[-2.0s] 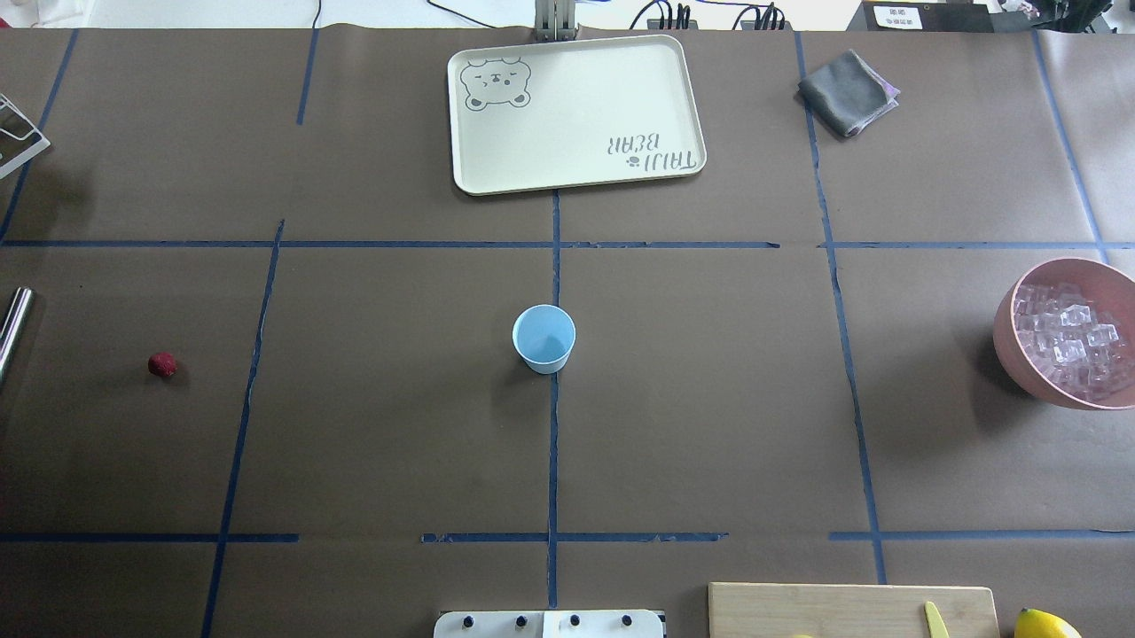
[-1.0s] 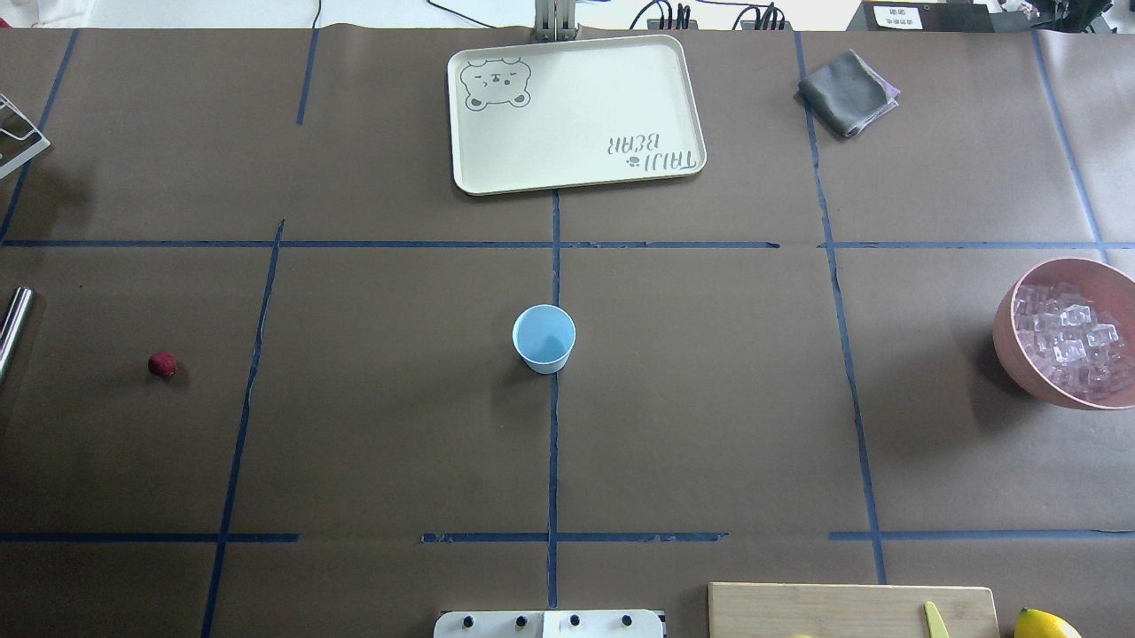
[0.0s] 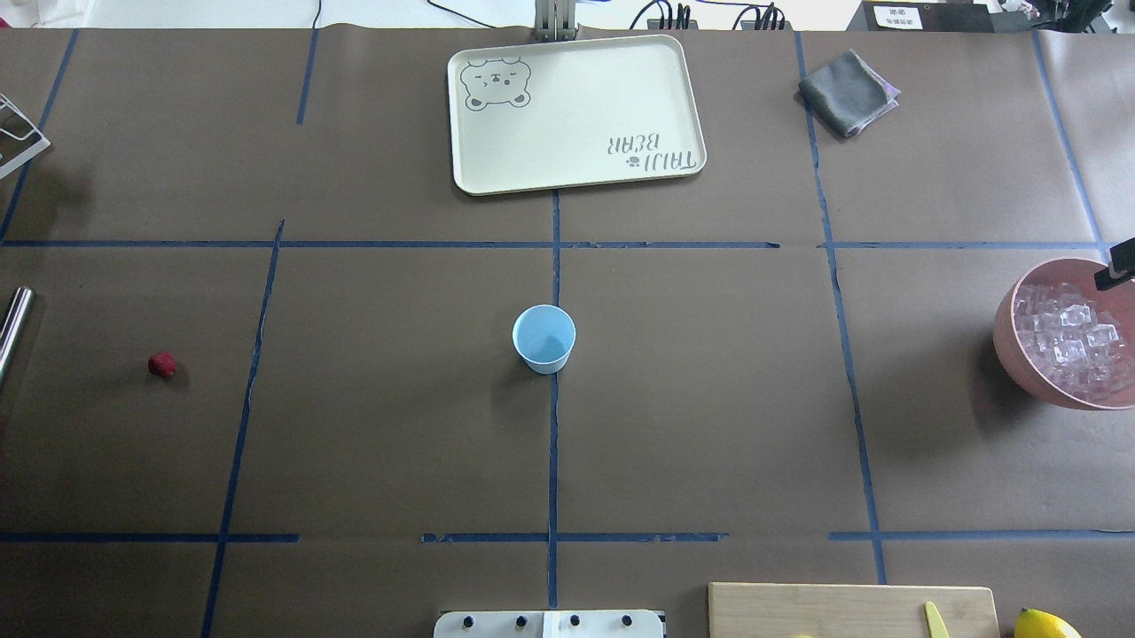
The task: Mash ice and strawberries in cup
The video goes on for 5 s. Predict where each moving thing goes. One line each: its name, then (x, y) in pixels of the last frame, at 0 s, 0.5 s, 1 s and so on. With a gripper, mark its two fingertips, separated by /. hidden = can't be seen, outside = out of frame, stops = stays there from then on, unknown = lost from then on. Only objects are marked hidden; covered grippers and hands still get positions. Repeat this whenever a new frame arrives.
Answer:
clear ice cube: (1068, 351) (1068, 351) (1068, 352) (1068, 353) (1068, 354) (1054, 334) (946, 309) (750, 306) (592, 342) (537, 359) (531, 358)
robot's right gripper: (1098, 285)/outside (1058, 324)/(1124, 344) (1048, 341)/(1112, 361) (1042, 349)/(1100, 366) (1058, 357)/(1076, 362) (1051, 338)/(1068, 343) (958, 297)/(974, 304) (740, 300)/(756, 310) (578, 342)/(595, 352) (516, 355)/(531, 365) (521, 350)/(536, 359)

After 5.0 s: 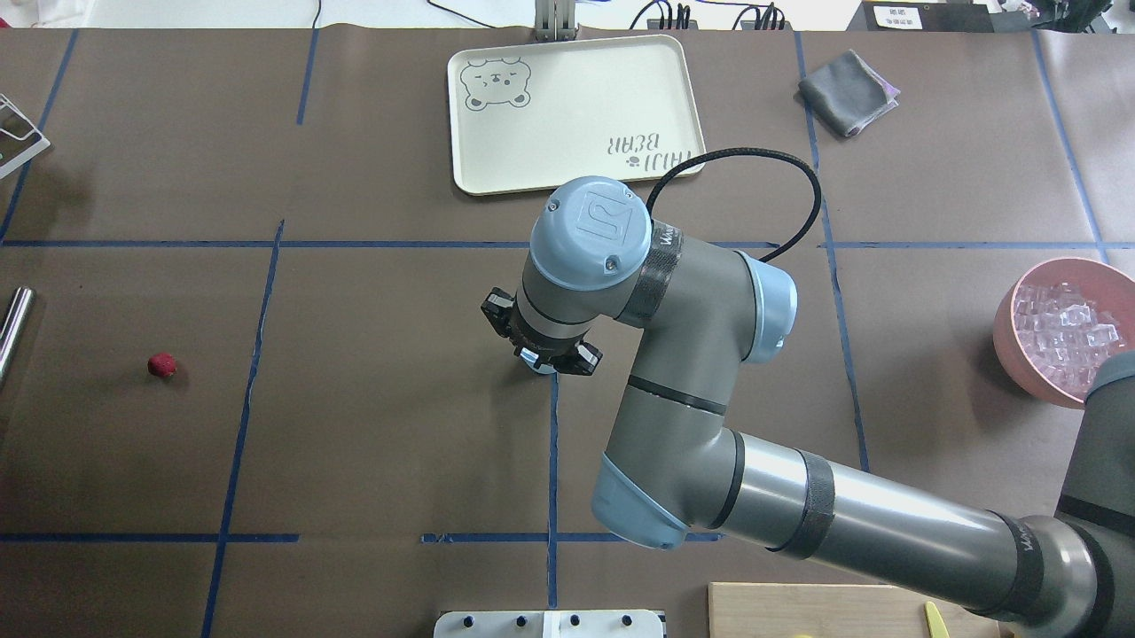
robot's right gripper: (521, 350)/(536, 359) (525, 350)/(541, 360) (523, 344)/(552, 362) (658, 311)/(694, 330) (933, 325)/(977, 331) (1038, 341)/(1107, 341) (1048, 338)/(1118, 334) (1063, 345)/(1131, 341) (1071, 347)/(1133, 343) (1084, 345)/(1119, 343) (1098, 333)/(1115, 331)

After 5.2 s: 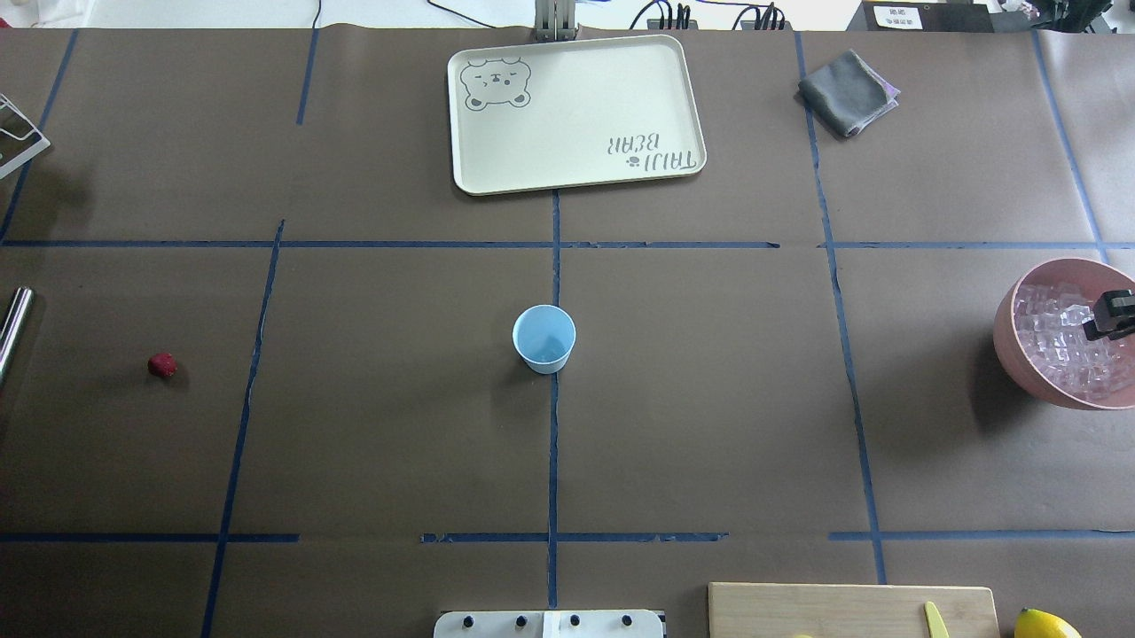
clear ice cube: (1094, 330) (998, 323) (813, 323) (580, 331) (551, 332) (546, 338) stops
robot's right gripper: (1088, 332)/(1105, 332) (954, 317)/(970, 323) (657, 321)/(672, 331) (545, 327)/(559, 337) (541, 326)/(555, 336) (535, 319)/(567, 342) (531, 299)/(582, 337) (702, 236)/(764, 282) (952, 260)/(1018, 284) (1060, 289)/(1130, 300) (1078, 302)/outside

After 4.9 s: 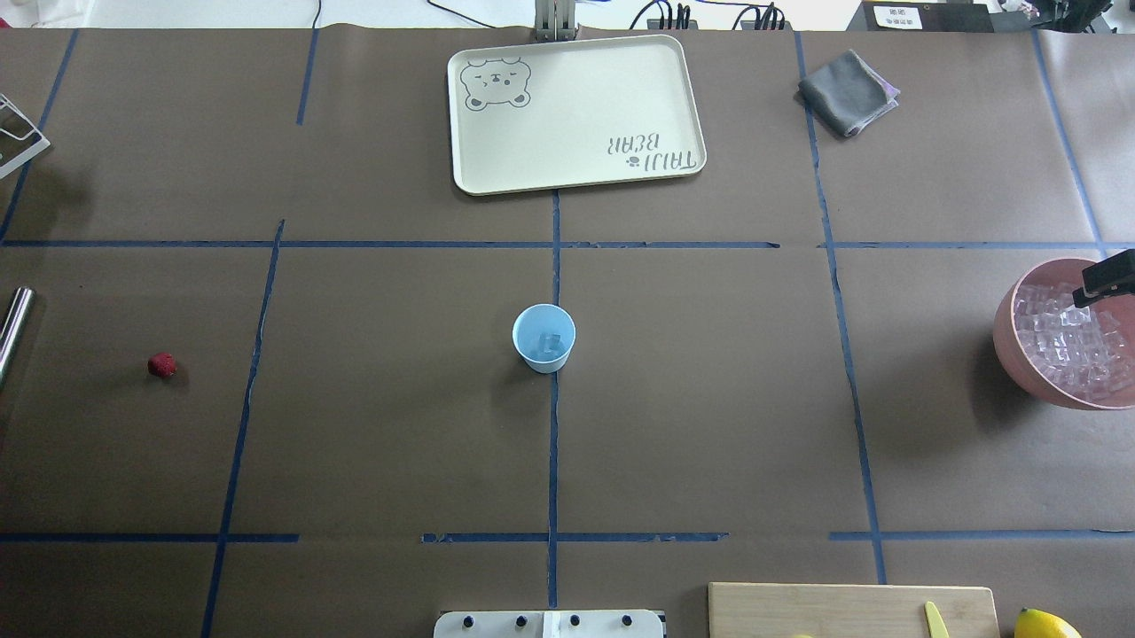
clear ice cube: (1075, 315) (1075, 315) (1075, 315) (1075, 315) (1006, 318) (898, 322) (779, 329) (581, 354) (547, 347) (540, 336) (539, 335)
robot's right gripper: (1077, 300)/outside (1062, 307)/(1133, 315) (1042, 314)/(1112, 320) (1048, 317)/(1095, 320) (1058, 315)/(1075, 315) (1007, 305)/(1023, 308) (761, 325)/(777, 334) (577, 348)/(593, 358) (535, 341)/(549, 351) (532, 328)/(547, 338) (529, 325)/(552, 339)

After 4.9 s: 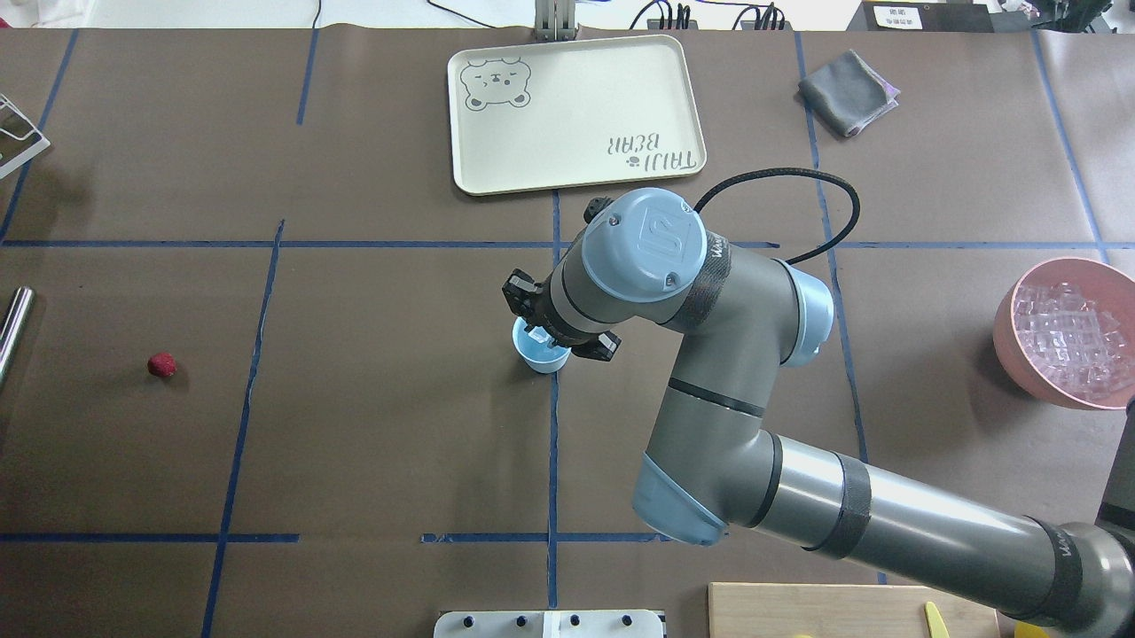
robot's left gripper: outside outside outside outside (32, 298)/(100, 305) (112, 329)/(180, 336) (130, 340)/(195, 346) (129, 351)/(194, 357) (128, 357)/(191, 363) (134, 362)/(190, 368) (159, 368)/(181, 370)
robot's right gripper: (532, 326)/(549, 338) (513, 311)/(563, 345) (595, 254)/(657, 301) (791, 209)/(857, 252) (941, 203)/(1009, 233) (1027, 198)/(1101, 216) stops

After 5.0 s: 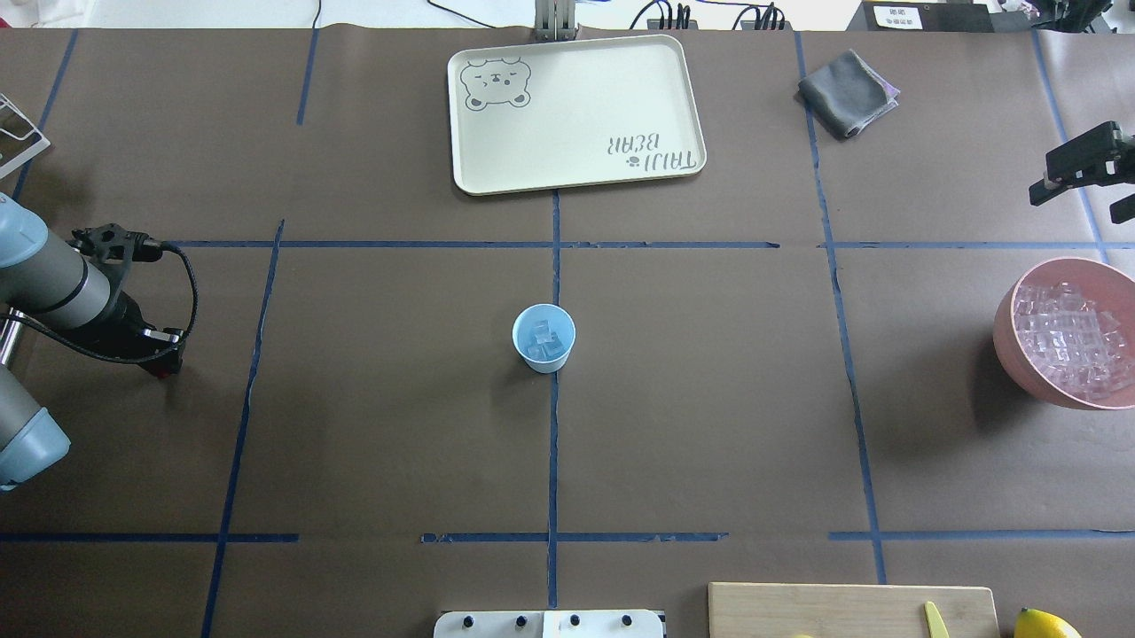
red strawberry: (163, 365) (236, 356) (412, 335) (507, 331) (547, 343) (546, 354) stops
robot's left gripper: (161, 368)/(183, 370) (217, 353)/(239, 354) (405, 338)/(428, 332) (530, 331)/(553, 324) (535, 339)/(557, 332) (516, 343)/(572, 326) (456, 314)/(519, 296) (267, 279)/(329, 277) (67, 255)/(128, 268) outside/(17, 273) outside/(6, 293)

